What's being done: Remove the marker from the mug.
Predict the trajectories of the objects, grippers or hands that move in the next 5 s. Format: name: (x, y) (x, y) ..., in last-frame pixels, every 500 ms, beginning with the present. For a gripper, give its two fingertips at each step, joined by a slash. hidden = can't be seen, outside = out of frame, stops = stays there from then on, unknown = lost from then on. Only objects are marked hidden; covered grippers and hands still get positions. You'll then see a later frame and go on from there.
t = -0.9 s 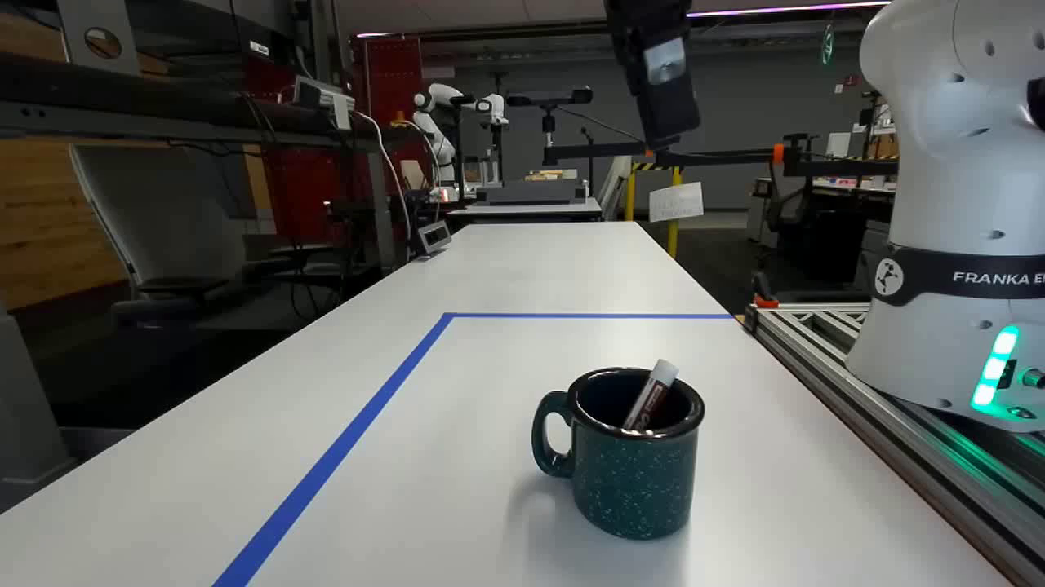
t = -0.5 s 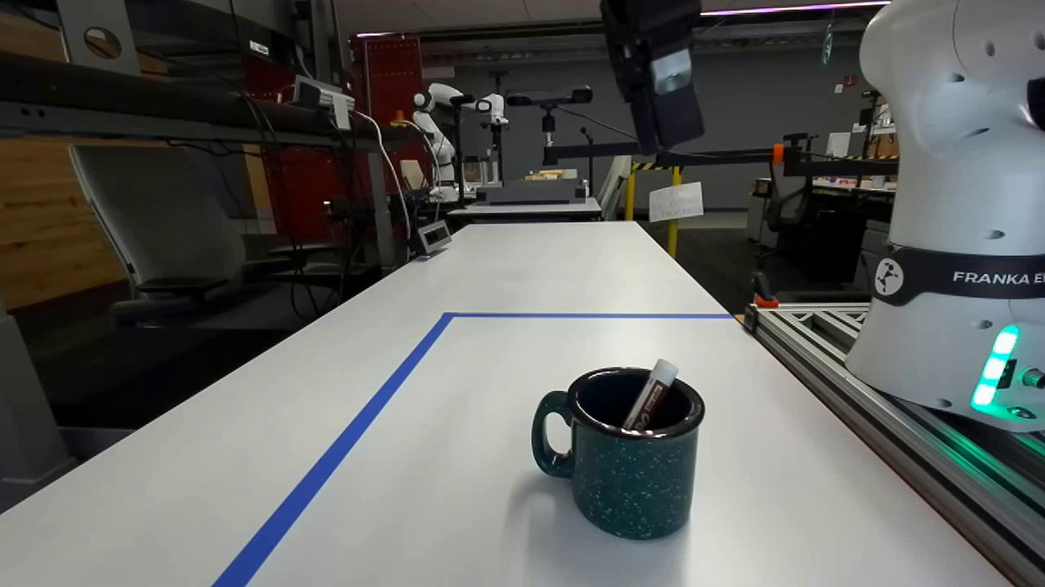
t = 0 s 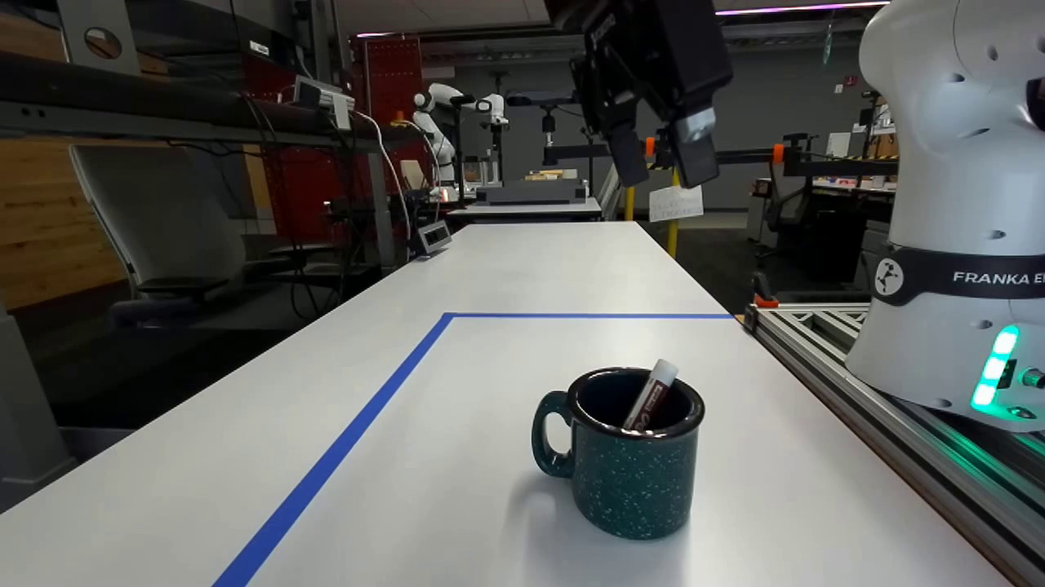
gripper: (634, 184)/(694, 184) (628, 226)/(705, 233) (576, 271)/(645, 291) (598, 296)/(671, 320) (601, 299)/(675, 324) (596, 312)/(671, 339) (595, 345)/(665, 369) (606, 370)/(660, 390) (615, 382)/(660, 399) (623, 403)/(667, 419) (635, 419)/(654, 426)

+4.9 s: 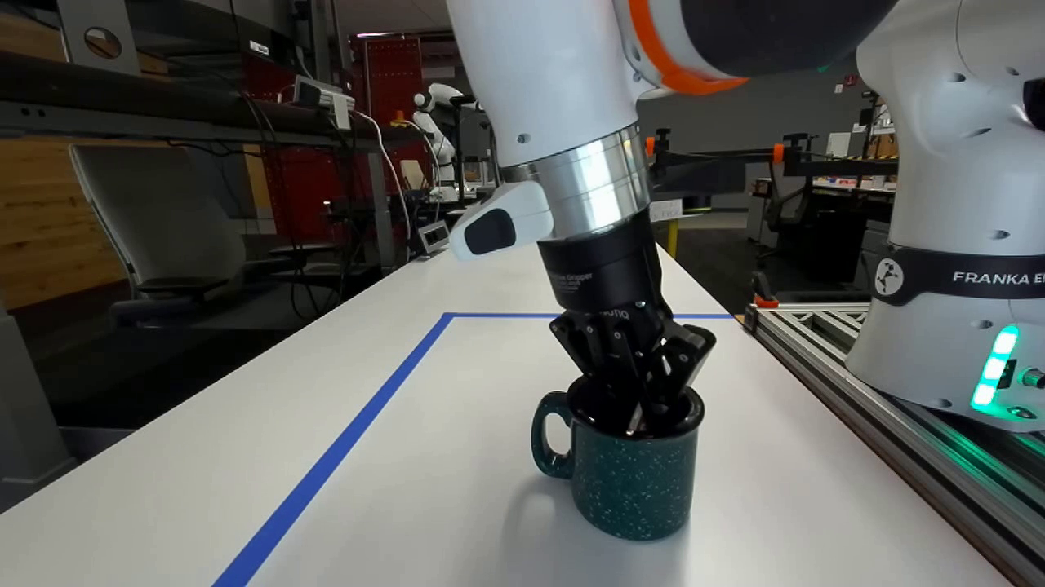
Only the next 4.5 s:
brown-capped marker: (633, 429) (633, 388) (608, 307) (530, 297) (498, 356) (508, 404) (511, 413) stops
gripper: (635, 420)/(655, 427) (632, 384)/(651, 390) (624, 284)/(643, 287) (532, 292)/(543, 296) (498, 352)/(504, 360) (523, 409)/(530, 418) (531, 395)/(556, 421) (536, 338)/(583, 369) (525, 280)/(546, 310) (537, 281)/(551, 313)

